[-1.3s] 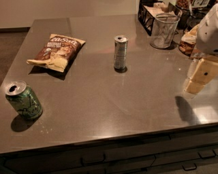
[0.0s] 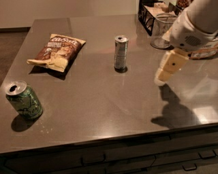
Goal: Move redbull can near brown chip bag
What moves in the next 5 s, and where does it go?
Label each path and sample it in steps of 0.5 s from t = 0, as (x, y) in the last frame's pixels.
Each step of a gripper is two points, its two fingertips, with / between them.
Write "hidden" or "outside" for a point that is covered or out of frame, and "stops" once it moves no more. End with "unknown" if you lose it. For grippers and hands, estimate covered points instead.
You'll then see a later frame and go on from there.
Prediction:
slim silver Red Bull can: (121, 53) (121, 53) (121, 53) (121, 53) (121, 53) (121, 53) (117, 51) (105, 49) (94, 49) (89, 48) (87, 48)
robot gripper: (159, 83)/(167, 56) (141, 75)/(151, 50) (129, 69)/(139, 45) (120, 63)/(130, 41) (115, 60)/(125, 39) (118, 55)/(122, 44) (115, 51)/(117, 44) (103, 48)/(106, 42) (92, 48)/(95, 41) (87, 47)/(90, 41) (84, 47)/(87, 40)

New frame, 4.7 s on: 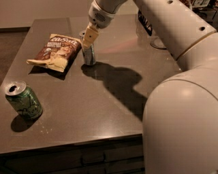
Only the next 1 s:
slim silver Red Bull can: (88, 48) (86, 48) (83, 48)
robot gripper: (85, 47)/(89, 41) (83, 47)/(86, 40) (80, 47)/(84, 40)

